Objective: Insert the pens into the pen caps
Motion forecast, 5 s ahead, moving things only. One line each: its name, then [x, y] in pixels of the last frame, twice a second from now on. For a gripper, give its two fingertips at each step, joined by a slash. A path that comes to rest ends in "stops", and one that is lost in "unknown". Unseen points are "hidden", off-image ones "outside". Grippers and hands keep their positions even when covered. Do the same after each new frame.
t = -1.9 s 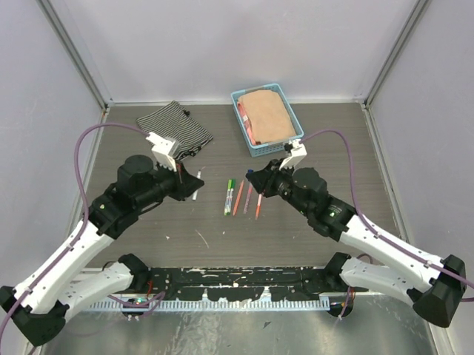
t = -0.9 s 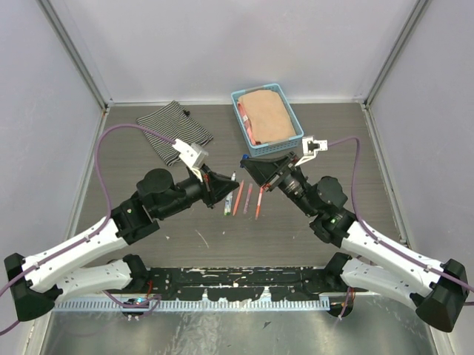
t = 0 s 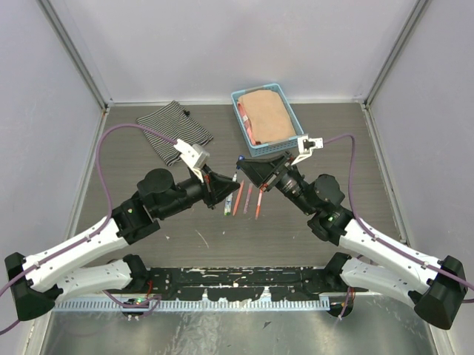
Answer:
blue pen cap: [240, 160] [239, 161] [239, 162] [238, 163] [238, 163] [238, 164] [238, 165] [237, 168] stops
robot's right gripper: [238, 161]/[240, 160] [238, 161]/[239, 160] [237, 162]/[239, 161] [237, 163]/[238, 162] [236, 165]/[238, 164] [237, 165]/[239, 164] [237, 166]/[238, 165] [235, 168]/[237, 167] [236, 173]/[238, 172] [236, 177]/[240, 175] [242, 177]/[254, 170]

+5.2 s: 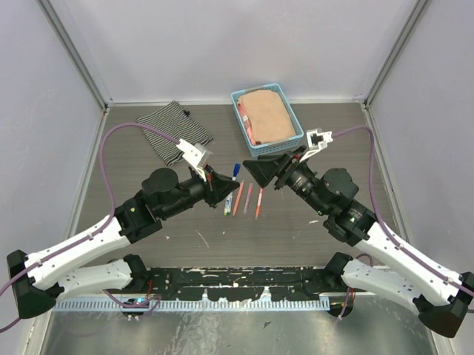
white pen: [233, 183] [233, 185] [233, 186] [234, 186] [235, 192] [235, 199] [234, 203] [232, 205] [231, 204] [228, 195] [219, 196]
blue pen cap: [236, 169] [237, 172] [237, 172] [238, 173] [240, 179] [239, 186] [239, 191] [238, 194] [236, 192] [231, 181] [222, 183]
robot's left gripper: [237, 181]/[238, 182] [239, 182]/[239, 183] [239, 183]/[239, 183] [239, 181]/[239, 182] [241, 186]/[242, 187] [240, 192]/[241, 193] [240, 197]/[240, 197] [238, 200]/[238, 200] [238, 201]/[238, 201] [233, 189]/[233, 189] [222, 194]/[223, 194]
robot's right gripper: [245, 160]/[258, 156] [234, 159]/[244, 157] [233, 162]/[237, 161] [234, 162]/[236, 162] [235, 170]/[238, 169] [234, 178]/[237, 177] [235, 183]/[238, 182] [234, 186]/[237, 186] [234, 187]/[237, 186] [230, 186]/[245, 181] [242, 178]/[262, 171]

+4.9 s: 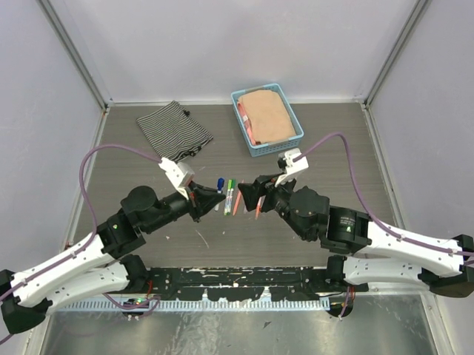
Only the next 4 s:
white pen: [218, 197] [223, 195] [255, 193] [270, 197] [270, 200] stops
blue pen cap: [221, 183] [227, 181] [260, 180] hidden hidden hidden hidden hidden [271, 191]
robot's left gripper: [223, 193]/[224, 193] [224, 193]/[224, 193] [260, 190]/[260, 190] [270, 197]/[270, 197] [268, 200]/[268, 200] [265, 199]/[272, 200] [270, 181]/[277, 184] [205, 169]/[216, 170] [147, 190]/[174, 187]
robot's right gripper: [240, 183]/[260, 175] [274, 159]/[294, 163] [310, 166]/[332, 175] [325, 175]/[347, 187] [327, 177]/[349, 188] [321, 178]/[345, 188] [315, 179]/[341, 187] [299, 179]/[325, 183] [295, 184]/[320, 185]

